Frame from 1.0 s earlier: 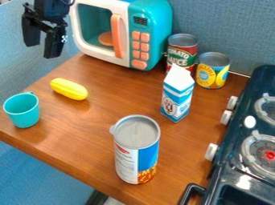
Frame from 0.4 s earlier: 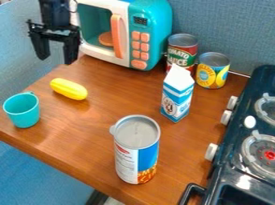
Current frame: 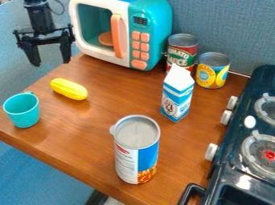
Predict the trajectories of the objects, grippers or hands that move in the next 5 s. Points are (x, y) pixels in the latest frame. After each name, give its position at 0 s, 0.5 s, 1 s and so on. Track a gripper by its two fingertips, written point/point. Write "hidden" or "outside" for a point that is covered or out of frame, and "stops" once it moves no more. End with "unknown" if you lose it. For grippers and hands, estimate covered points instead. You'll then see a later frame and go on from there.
yellow toy corn cob: (69, 89) (69, 89) (69, 89) (70, 89) (70, 89) (67, 90) (65, 88) (79, 84) (96, 86) (98, 98) (105, 104)
black robot gripper: (37, 65)/(66, 62) (36, 75)/(65, 69) (40, 79)/(66, 70) (49, 87)/(72, 76) (57, 94)/(78, 84) (60, 102)/(81, 93) (57, 100)/(76, 96) (67, 92)/(87, 96) (82, 90)/(100, 100) (85, 102)/(102, 112) (92, 108)/(108, 117)

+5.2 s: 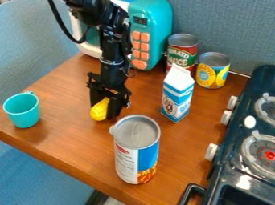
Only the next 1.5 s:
black robot gripper: (95, 109)/(111, 119) (89, 107)/(106, 117) (52, 94)/(68, 105) (16, 81)/(30, 93)

